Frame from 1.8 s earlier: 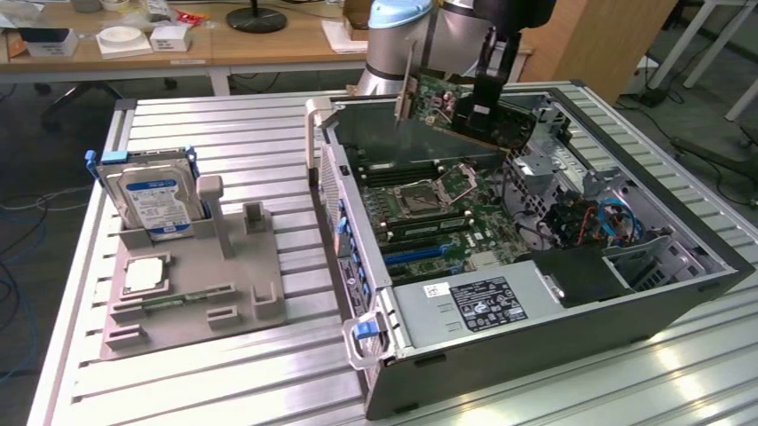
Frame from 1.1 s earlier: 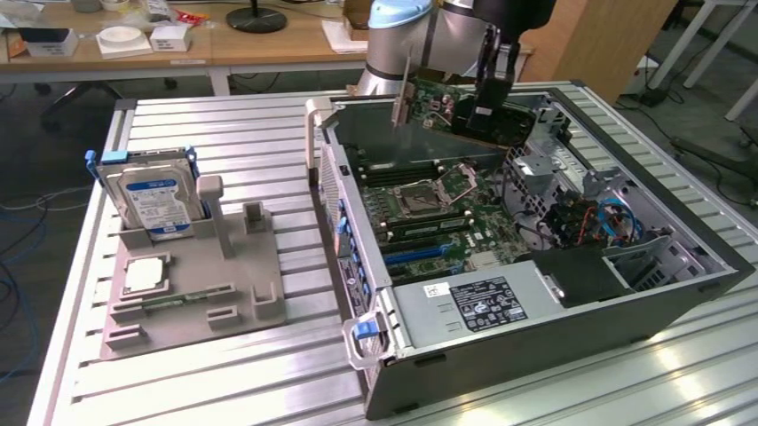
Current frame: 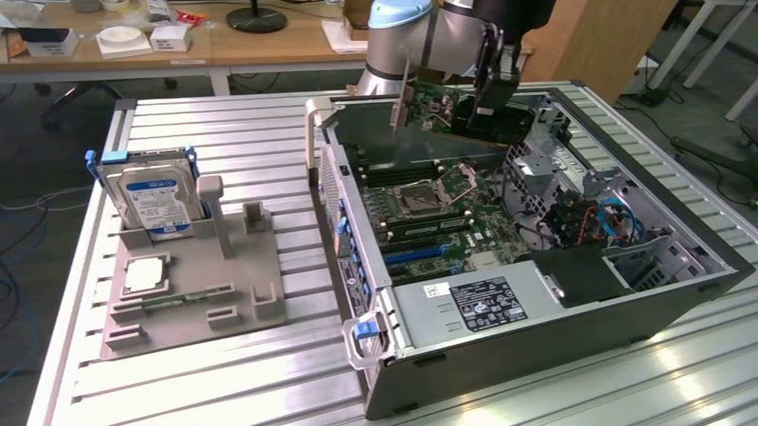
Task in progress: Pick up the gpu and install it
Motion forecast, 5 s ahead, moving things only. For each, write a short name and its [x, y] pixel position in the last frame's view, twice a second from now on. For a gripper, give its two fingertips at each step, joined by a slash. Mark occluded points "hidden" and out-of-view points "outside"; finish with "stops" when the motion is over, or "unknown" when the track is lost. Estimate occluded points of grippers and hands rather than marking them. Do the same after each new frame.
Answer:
green graphics card: [459, 111] [459, 111] [459, 111] [459, 111] [459, 112] [458, 112] [456, 113] [455, 115] [455, 118] [454, 122] [454, 127]
gripper: [477, 119]/[478, 128] [477, 119]/[477, 127] [476, 118]/[477, 127] [475, 118]/[478, 127] [475, 118]/[478, 127] [473, 118]/[478, 126] [472, 118]/[478, 126] [470, 118]/[475, 127] [469, 123]/[475, 132] [470, 127]/[476, 135] [468, 132]/[473, 141]

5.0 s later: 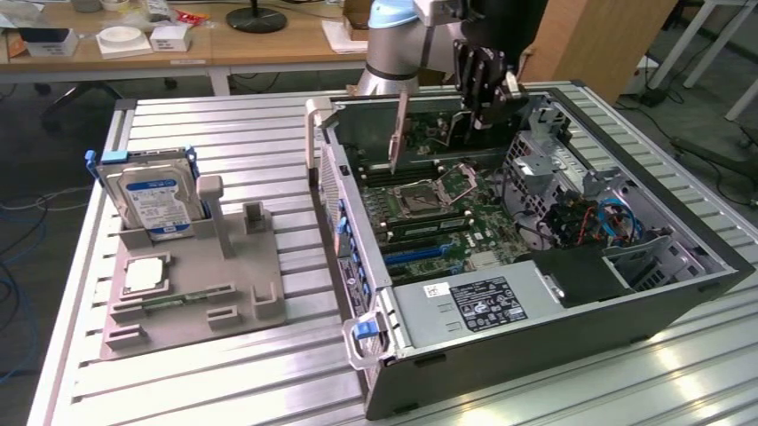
green graphics card: [454, 127] [451, 132] [448, 135] [447, 139] [447, 144] [446, 149] [445, 153] [446, 156] [446, 160] [444, 164] [442, 168]
gripper: [468, 132]/[473, 141] [465, 135]/[470, 144] [462, 137]/[467, 146] [460, 139]/[465, 148] [460, 144]/[464, 153] [458, 149]/[463, 158] [458, 152]/[463, 161] [459, 156]/[464, 165] [460, 160]/[465, 169] [459, 164]/[465, 173] [456, 168]/[461, 177]

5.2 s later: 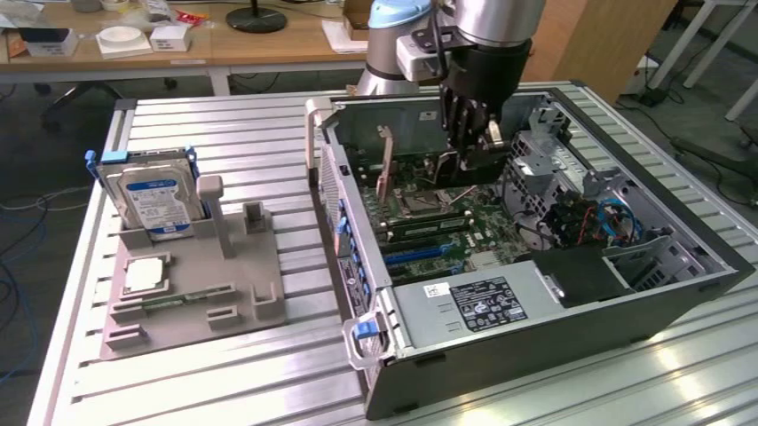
green graphics card: [441, 169] [438, 173] [438, 179] [439, 185] [438, 190] [437, 195] [434, 202] [432, 208] [431, 211] [430, 214] [429, 217]
gripper: [455, 169]/[460, 179] [452, 173]/[457, 182] [451, 177]/[456, 187] [452, 183]/[457, 193] [452, 189]/[457, 199] [449, 194]/[454, 204] [447, 199]/[452, 209] [445, 204]/[450, 214] [444, 209]/[448, 219] stops

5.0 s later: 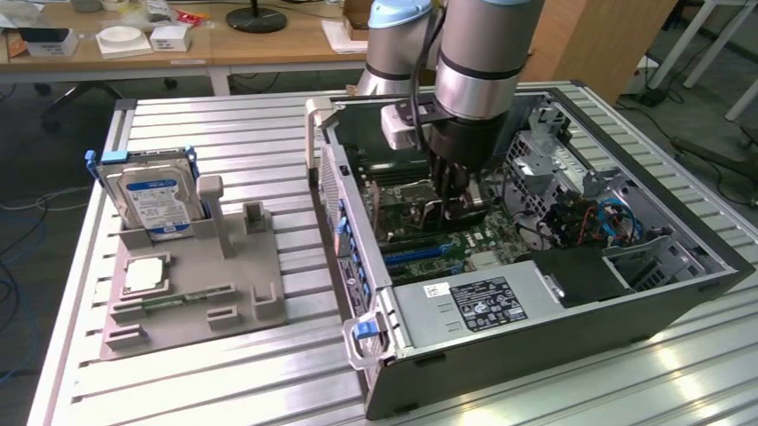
green graphics card: [429, 217] [428, 219] [427, 222] [425, 224] [423, 225] [422, 227] [421, 230] [420, 232] stops
gripper: [441, 214]/[446, 224] [439, 218]/[444, 227] [438, 220]/[442, 230] [437, 223]/[441, 233] [435, 225]/[440, 234] [434, 227]/[438, 236] [433, 230]/[437, 239] [432, 231]/[436, 241] stops

